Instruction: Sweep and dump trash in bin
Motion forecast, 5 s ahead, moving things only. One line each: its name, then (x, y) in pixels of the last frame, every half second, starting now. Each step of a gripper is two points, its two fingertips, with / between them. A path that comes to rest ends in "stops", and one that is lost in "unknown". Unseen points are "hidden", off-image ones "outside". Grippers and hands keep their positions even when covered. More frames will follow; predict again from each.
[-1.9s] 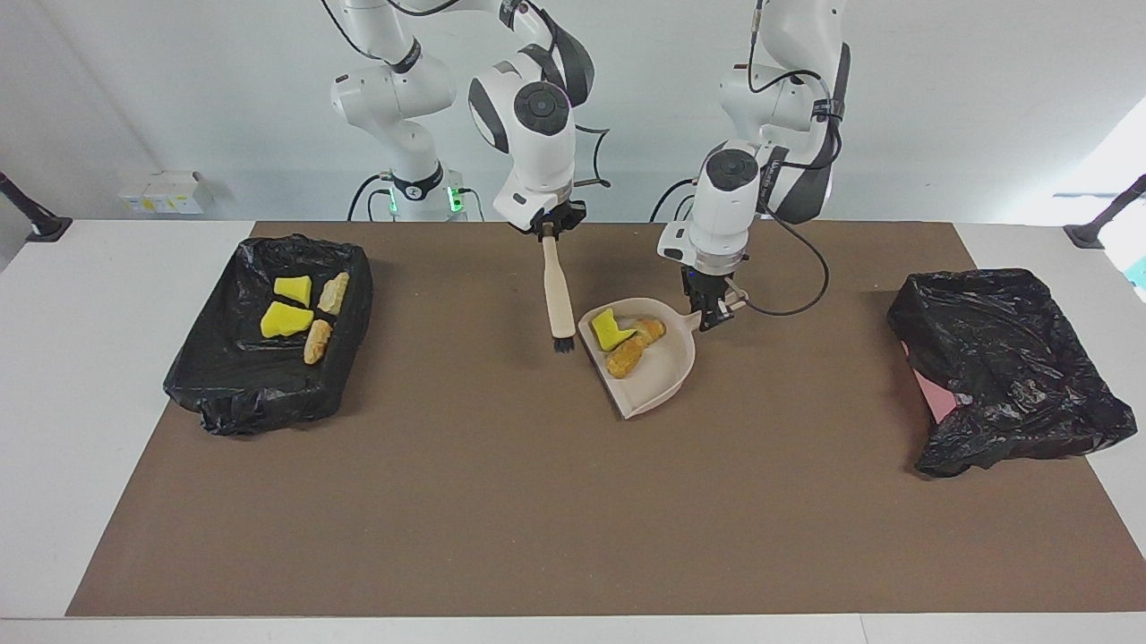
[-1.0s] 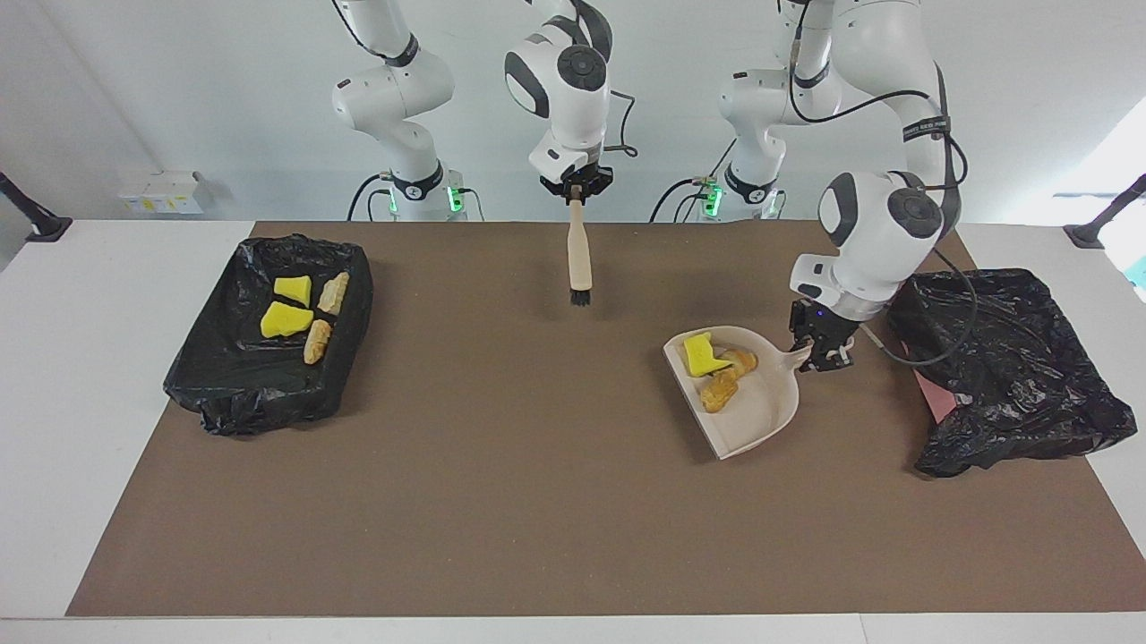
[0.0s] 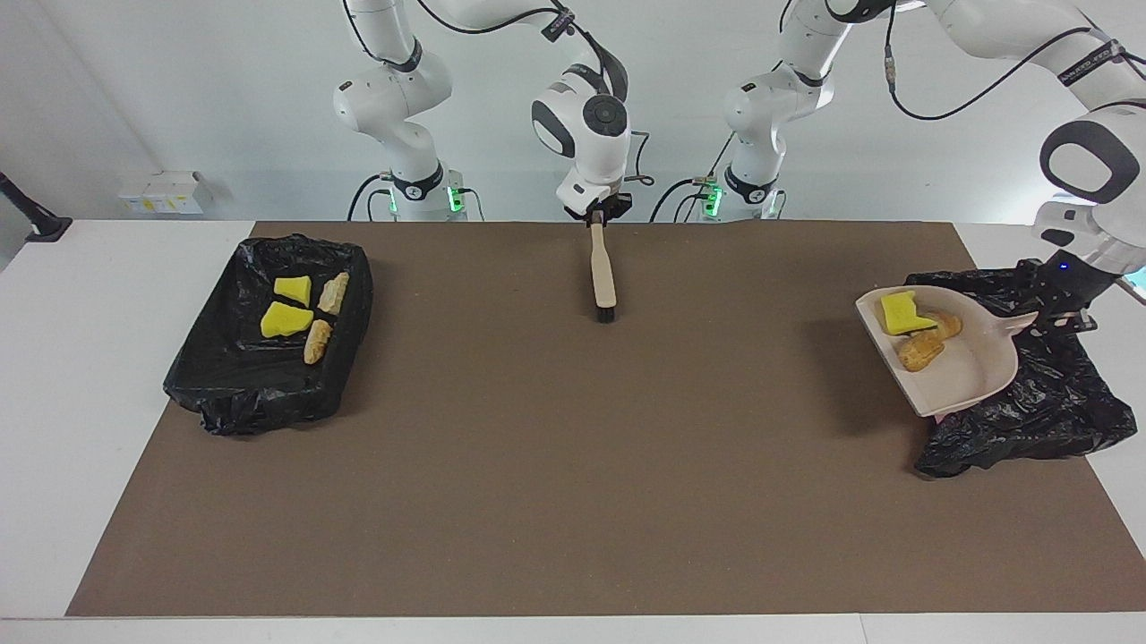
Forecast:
beige dustpan: (944, 349) (964, 343) (1062, 332) (1088, 324) (1091, 308) (1083, 305) (1075, 302) (1022, 315) (940, 334) (850, 344) (748, 363)
yellow sponge piece: (904, 313) (925, 309) (995, 305) (995, 323) (1007, 331) (1008, 333) (1009, 334) hidden hidden (1010, 334) (1010, 334)
brown bread roll: (920, 351) (939, 345) (1005, 347) (988, 368) (981, 368) (982, 368) (983, 368) hidden hidden (983, 368) (983, 368)
golden ridged pastry: (940, 327) (962, 321) (1037, 314) (1017, 343) (1010, 363) (1013, 366) stops
robot's left gripper: (1026, 317)/(1037, 331) (1100, 292)/(1111, 305) outside outside outside outside outside (1107, 241)/(1125, 254) (994, 261)/(1013, 271) (870, 277)/(888, 284) (747, 306)/(763, 312)
robot's right gripper: (587, 225)/(606, 224) (576, 216)/(608, 215) (464, 207)/(517, 207) (381, 201)/(445, 206) (329, 217)/(398, 222) (323, 212)/(389, 215) (326, 211)/(392, 214) (326, 212)/(392, 215) (313, 210)/(379, 215) (297, 202)/(364, 207) (277, 186)/(344, 191)

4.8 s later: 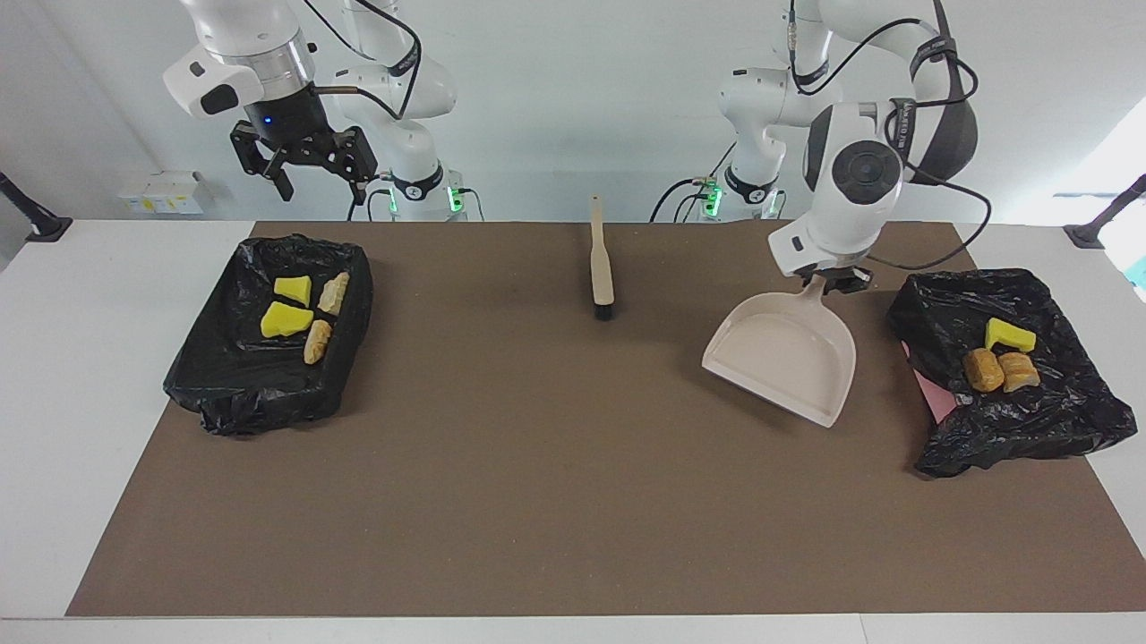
beige dustpan: (784, 351) (680, 387) (619, 396) (609, 404) stops
robot's left gripper: (783, 292)/(800, 298) (701, 323)/(717, 328) (618, 331)/(634, 333) (599, 348)/(630, 351) (652, 364)/(702, 362) (752, 384)/(804, 385) (847, 370)/(900, 368) (882, 302)/(940, 299) (891, 261)/(951, 258) (890, 235)/(951, 233) (889, 229)/(950, 228)

